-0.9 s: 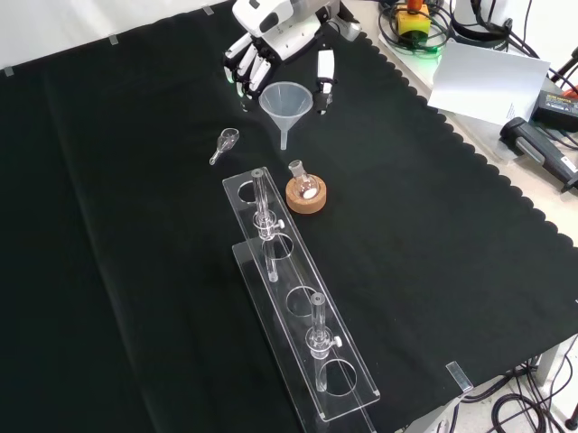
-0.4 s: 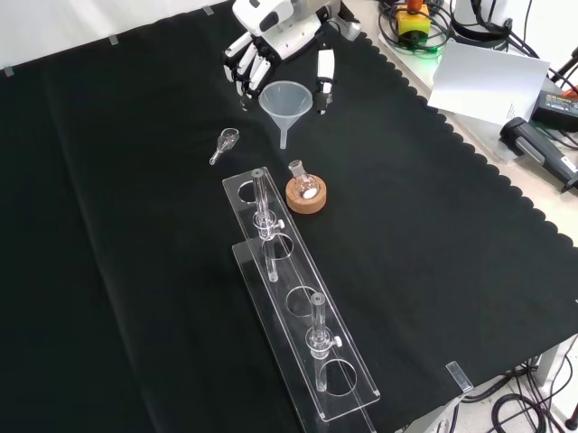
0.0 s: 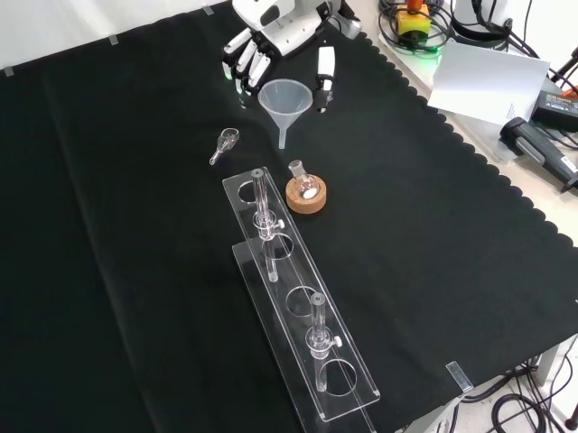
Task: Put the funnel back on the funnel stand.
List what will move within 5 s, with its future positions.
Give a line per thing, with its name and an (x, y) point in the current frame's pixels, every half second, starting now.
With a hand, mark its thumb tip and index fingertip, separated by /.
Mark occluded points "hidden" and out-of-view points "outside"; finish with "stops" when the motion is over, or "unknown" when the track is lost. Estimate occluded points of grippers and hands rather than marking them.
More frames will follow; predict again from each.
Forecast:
translucent plastic funnel: (284, 105) (274, 94) (265, 87) (260, 98) (252, 117) (247, 135) (247, 147) (244, 149) (244, 154) (246, 162) (247, 170)
white five-fingered robot hand: (321, 106)/(247, 103) (312, 96)/(234, 89) (303, 89)/(223, 81) (299, 101)/(217, 94) (293, 119)/(209, 114) (287, 135)/(203, 133) (287, 146)/(203, 149) (283, 149)/(201, 151) (283, 154)/(202, 157) (284, 161)/(204, 167) (285, 169)/(205, 178)

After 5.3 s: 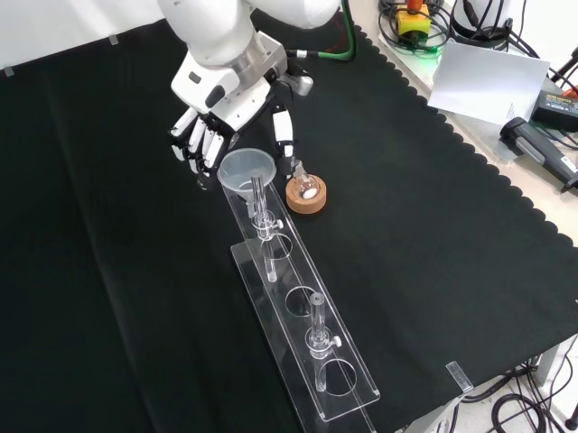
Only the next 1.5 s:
white five-fingered robot hand: (285, 173)/(206, 184) (285, 174)/(203, 188) (297, 171)/(192, 176) (298, 144)/(196, 152)

